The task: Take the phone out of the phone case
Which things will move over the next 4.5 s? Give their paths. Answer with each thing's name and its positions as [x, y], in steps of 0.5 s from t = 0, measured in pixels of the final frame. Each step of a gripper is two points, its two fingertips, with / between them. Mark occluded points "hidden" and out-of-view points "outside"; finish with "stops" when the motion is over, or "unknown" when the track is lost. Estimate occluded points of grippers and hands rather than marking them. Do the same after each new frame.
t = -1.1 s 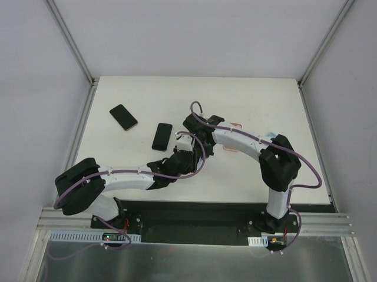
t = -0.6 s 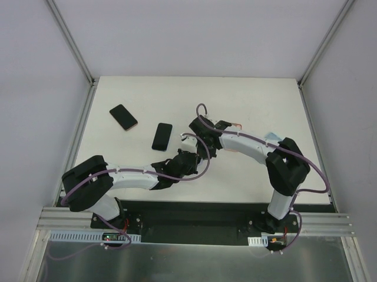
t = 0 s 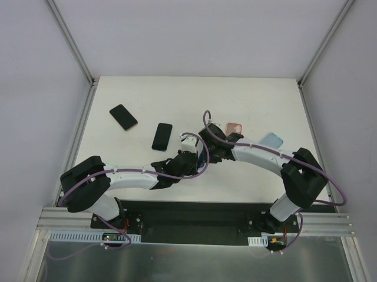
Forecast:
black phone with blue edges: [201, 157] [193, 154] [173, 141] [178, 139] hidden hidden hidden hidden [197, 143] [197, 143]
lavender phone case: [202, 158] [204, 160] [214, 163] [221, 151] [215, 130] [214, 127] stops
robot's left gripper: [195, 160]/[195, 160] [191, 161]/[191, 161] [169, 152]/[169, 152] [174, 146]/[174, 146] [176, 145]/[176, 145] [183, 147]/[183, 147] [191, 147]/[191, 147] [192, 151]/[196, 152] [179, 156]/[191, 162] [161, 153]/[176, 157]
robot's right gripper: [205, 161]/[205, 161] [203, 163]/[204, 163] [221, 171]/[221, 171] [226, 156]/[226, 156] [219, 137]/[219, 137] [215, 130]/[215, 130] [210, 123]/[225, 130] [229, 116]/[246, 125] [248, 130]/[267, 139] [260, 142]/[280, 151]

